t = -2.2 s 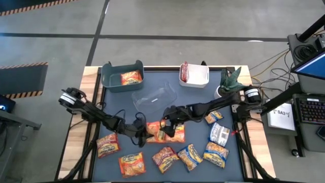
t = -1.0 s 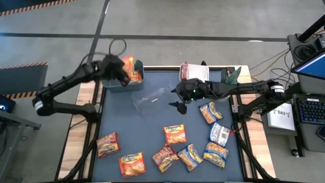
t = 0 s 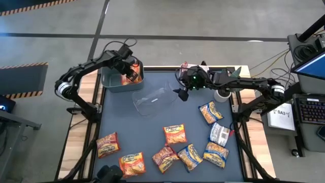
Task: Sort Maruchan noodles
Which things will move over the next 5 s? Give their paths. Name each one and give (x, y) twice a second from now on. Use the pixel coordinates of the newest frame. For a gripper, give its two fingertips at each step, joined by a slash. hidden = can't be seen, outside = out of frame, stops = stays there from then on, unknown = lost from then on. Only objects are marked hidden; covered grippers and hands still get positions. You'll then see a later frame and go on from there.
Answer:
robot's left gripper: (130, 74)/(132, 76) (131, 74)/(134, 76) (130, 73)/(134, 76) (123, 70)/(127, 74) (126, 69)/(130, 72) (127, 74)/(130, 76) (129, 73)/(131, 75) (132, 67)/(134, 70) (130, 71)/(131, 74) (123, 74)/(126, 75) (131, 65)/(132, 66)
robot's right gripper: (173, 90)/(177, 81) (173, 90)/(177, 81) (173, 90)/(177, 81) (176, 94)/(180, 85) (175, 108)/(178, 98) (175, 107)/(178, 98) (174, 107)/(178, 97) (173, 104)/(176, 93) (173, 70)/(178, 60) (180, 51)/(187, 48) (174, 73)/(179, 66)

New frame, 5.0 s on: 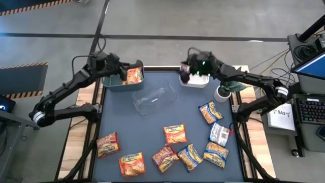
blue Maruchan noodle packet: (211, 112) (211, 112) (211, 112) (210, 112) (204, 111) (189, 108) (167, 102) (151, 98) (144, 101) (144, 102) (144, 104)
robot's left gripper: (131, 65)/(132, 66) (141, 81)/(142, 83) (145, 97)/(145, 99) (148, 96)/(148, 99) (149, 95)/(150, 97) (151, 96)/(151, 98) (151, 100)/(151, 103) (139, 84)/(140, 87) (138, 86)/(139, 89) stops
robot's right gripper: (174, 73)/(179, 66) (180, 119)/(184, 112) (200, 120)/(208, 114) (201, 119)/(209, 113) (201, 117)/(203, 115) (187, 112)/(187, 112) (165, 106)/(165, 106) (149, 98)/(149, 98) (141, 99)/(141, 99) (141, 100)/(142, 100) (140, 103)/(143, 102)

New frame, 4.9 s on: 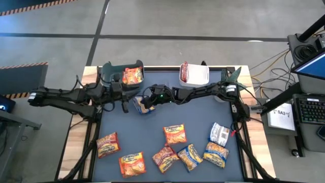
dark red Maruchan noodle packet: (108, 145) (108, 145) (108, 145) (108, 145) (108, 145) (108, 145) (109, 145) (118, 141) (135, 132) (144, 126) (146, 124)
robot's left gripper: (140, 87)/(140, 90) (140, 91)/(141, 94) (146, 115)/(147, 117) (128, 139)/(130, 142) (117, 145)/(121, 150) (115, 146)/(120, 150) (115, 145)/(120, 148) (126, 144)/(126, 144) (136, 130)/(136, 130) (141, 125)/(141, 125) (143, 122)/(143, 122)
robot's right gripper: (141, 102)/(143, 101) (145, 107)/(147, 104) (162, 118)/(163, 113) (173, 115)/(172, 110) (174, 115)/(173, 110) (174, 115)/(173, 110) (174, 115)/(173, 110) (174, 115)/(173, 110) (174, 118)/(173, 113) (170, 122)/(169, 114) (155, 129)/(153, 119)

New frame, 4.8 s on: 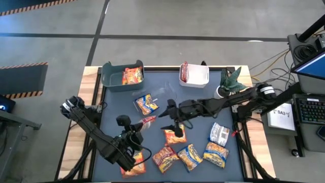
dark red Maruchan noodle packet: (146, 124) (146, 124) (146, 125) (148, 126) (159, 109) (175, 87) (187, 74) (187, 75) stops
robot's left gripper: (143, 123)/(143, 123) (143, 122)/(143, 122) (143, 122)/(143, 122) (142, 121)/(143, 123) (139, 106)/(143, 111) (135, 84)/(138, 88) (132, 78)/(134, 80) (163, 114)/(163, 115) (158, 122)/(158, 122) (145, 115)/(145, 115) (145, 116)/(145, 116)
robot's right gripper: (160, 128)/(158, 117) (150, 129)/(147, 119) (147, 126)/(146, 122) (147, 124)/(147, 124) (158, 110)/(158, 110) (190, 72)/(190, 72) (194, 65)/(194, 65) (195, 64)/(195, 64) (197, 66)/(197, 66) (193, 68)/(193, 68) (192, 70)/(192, 70)

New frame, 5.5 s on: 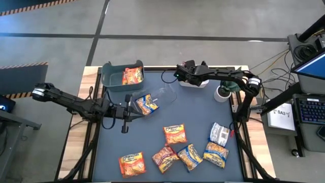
robot's left gripper: (145, 116)/(145, 116) (145, 116)/(145, 116) (145, 116)/(145, 116) (145, 116)/(145, 116) (145, 116)/(145, 116) (149, 111)/(149, 111) (156, 120)/(156, 120) (141, 142)/(141, 142) (138, 151)/(138, 154) (142, 150)/(141, 159) (140, 150)/(140, 157)
robot's right gripper: (191, 70)/(193, 70) (189, 69)/(193, 68) (197, 72)/(197, 72) (193, 75)/(193, 75) (193, 72)/(193, 72) (187, 87)/(187, 87) (186, 108)/(186, 108) (186, 114)/(186, 114) (182, 114)/(182, 114) stops

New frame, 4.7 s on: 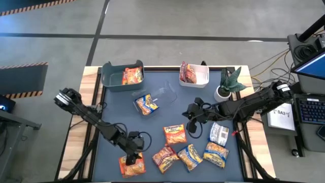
orange Maruchan noodle packet: (132, 165) (132, 165) (135, 160) (134, 151) (133, 148) stops
robot's left gripper: (142, 150)/(141, 158) (140, 151)/(139, 158) (139, 153)/(139, 153) (135, 143)/(135, 143) (131, 135)/(131, 135) (124, 145)/(125, 150) (122, 145)/(124, 151) (122, 151)/(123, 156) (126, 154)/(127, 158) (125, 151)/(129, 153) (126, 149)/(131, 151)
robot's right gripper: (183, 115)/(183, 115) (183, 115)/(183, 115) (183, 115)/(183, 115) (183, 115)/(183, 115) (182, 114)/(182, 114) (177, 121)/(177, 121) (156, 130)/(156, 130) (140, 141)/(140, 141) (138, 143)/(138, 143) (140, 143)/(140, 143) (143, 141)/(143, 141)

